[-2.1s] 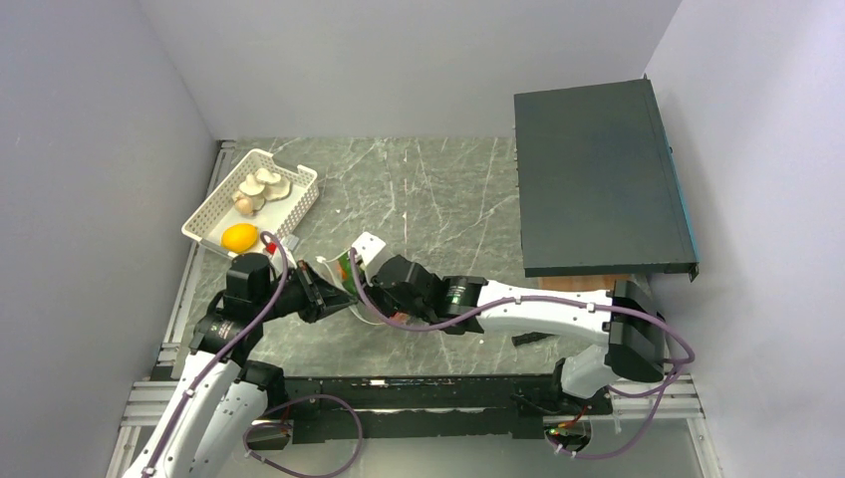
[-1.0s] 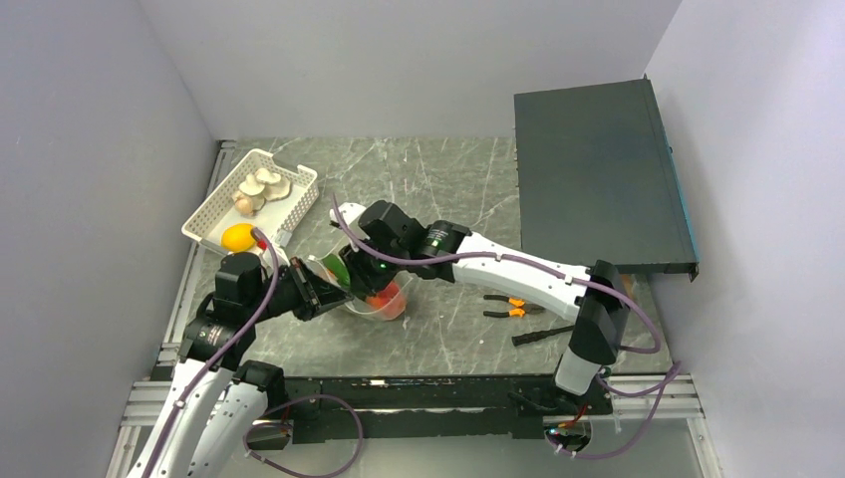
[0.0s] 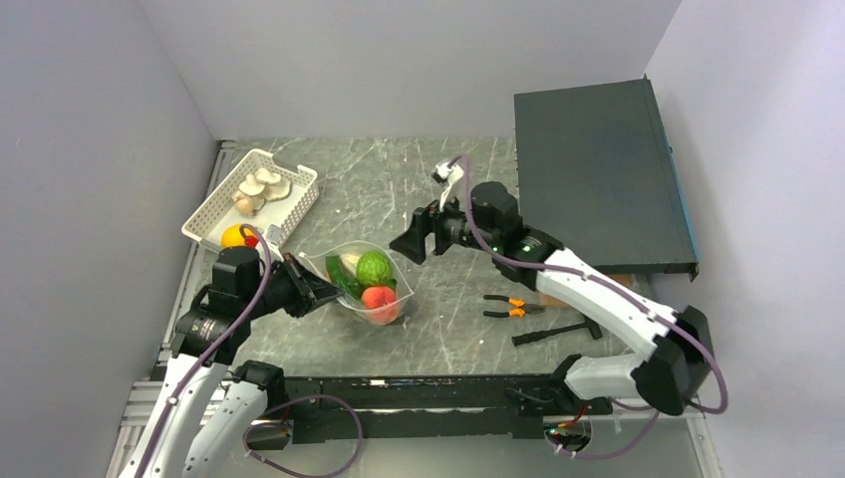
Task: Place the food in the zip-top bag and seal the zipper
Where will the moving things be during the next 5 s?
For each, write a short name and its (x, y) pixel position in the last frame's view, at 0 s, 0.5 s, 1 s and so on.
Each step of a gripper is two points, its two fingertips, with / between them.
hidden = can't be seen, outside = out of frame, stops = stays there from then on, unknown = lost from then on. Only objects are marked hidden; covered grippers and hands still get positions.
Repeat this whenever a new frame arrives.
clear zip-top bag with toy food: (363, 280) (359, 279) (362, 281) (360, 281) (359, 279) (373, 271) (379, 270) (382, 272) (384, 273) (385, 277) (385, 280)
robot's left gripper: (342, 289)/(342, 289) (339, 284)/(339, 284) (340, 277)/(340, 277) (337, 279)/(337, 279) (308, 275)/(328, 254) (299, 262)/(331, 281) (321, 241)/(347, 266) (329, 233)/(344, 258) (338, 232)/(347, 254) (346, 245)/(347, 249) (347, 250)/(347, 250)
robot's right gripper: (390, 245)/(412, 227) (354, 281)/(365, 252) (338, 306)/(347, 270) (351, 295)/(358, 276) (365, 288)/(365, 288) (384, 277)/(384, 277) (391, 279)/(391, 279) (395, 280)/(395, 280) (395, 281)/(395, 281) (397, 281)/(397, 281) (373, 271)/(385, 251)

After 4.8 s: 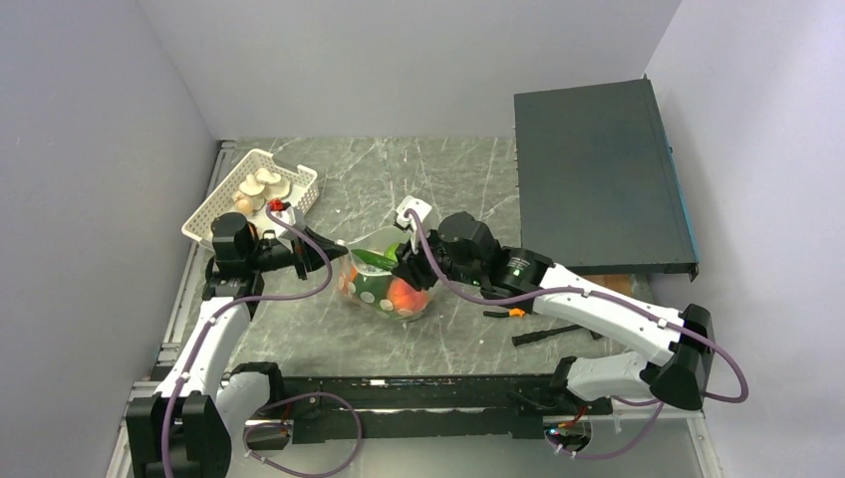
clear zip-top bag with toy food: (385, 279) (385, 283) (385, 283) (384, 280) (384, 280) (382, 278) (379, 275) (371, 269) (363, 265) stops
robot's left gripper: (347, 250)/(347, 250) (347, 251)/(347, 251) (346, 251)/(346, 251) (345, 250)/(345, 250) (344, 249)/(344, 249) (342, 244)/(342, 244) (341, 241)/(341, 241) (322, 221)/(322, 221) (315, 219)/(315, 219) stops
robot's right gripper: (391, 270)/(398, 261) (343, 274)/(354, 250) (339, 246)/(344, 234) (332, 240)/(333, 237) (334, 239)/(335, 238) (341, 236)/(341, 236) (349, 236)/(350, 235) (373, 239)/(373, 239) (398, 260)/(398, 260) (406, 271)/(408, 267) (399, 269)/(411, 256)

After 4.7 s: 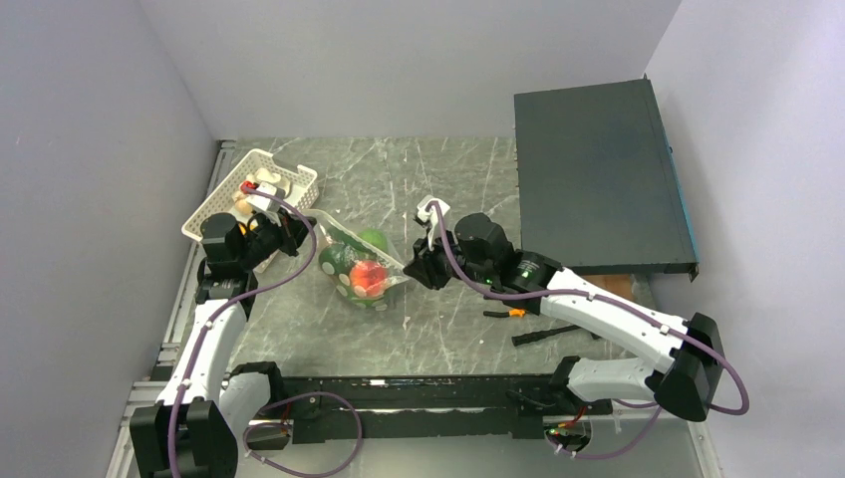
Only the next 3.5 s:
clear zip-top bag with toy food: (359, 263) (360, 263) (360, 263) (376, 253) (408, 244) (421, 253) (412, 262) (415, 261)
robot's left gripper: (314, 219)/(314, 219) (315, 219)/(315, 219) (318, 219)/(318, 219) (301, 206)/(323, 218) (251, 206)/(290, 205) (241, 215)/(279, 206) (241, 211)/(280, 205) (269, 189)/(303, 196)
robot's right gripper: (405, 269)/(409, 264) (388, 259)/(403, 243) (360, 250)/(370, 241) (370, 239)/(370, 239) (431, 201)/(431, 201) (389, 254)/(390, 254) (379, 256)/(406, 235) (516, 195)/(561, 183)

